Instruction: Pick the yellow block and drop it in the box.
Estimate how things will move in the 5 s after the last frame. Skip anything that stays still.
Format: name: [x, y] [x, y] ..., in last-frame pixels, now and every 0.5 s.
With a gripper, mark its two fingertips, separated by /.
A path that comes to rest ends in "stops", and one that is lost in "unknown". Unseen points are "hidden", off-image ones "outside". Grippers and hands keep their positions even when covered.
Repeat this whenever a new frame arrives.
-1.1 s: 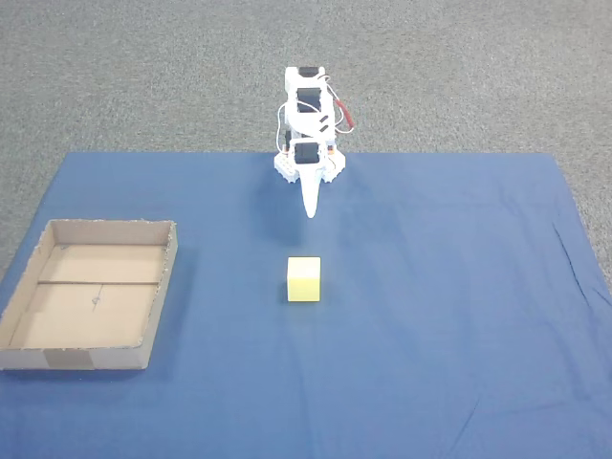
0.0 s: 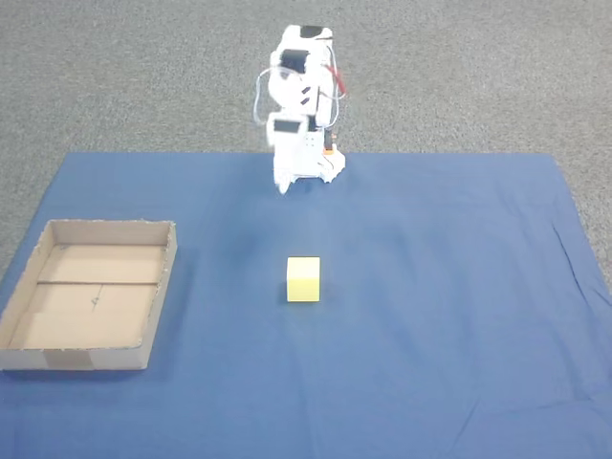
yellow block: [303, 279] [303, 279] [306, 275] [225, 139] [176, 188] [127, 238] [78, 288] stops
white robot gripper: [283, 193]/[284, 189] [302, 275]/[302, 265] [304, 288]/[305, 271] [216, 137]/[232, 144] [243, 141]/[254, 148] [269, 146]/[276, 151] [295, 150]/[297, 155] [300, 176]/[301, 177] [305, 202]/[305, 200] [308, 217]/[308, 213] [308, 217]/[308, 213]

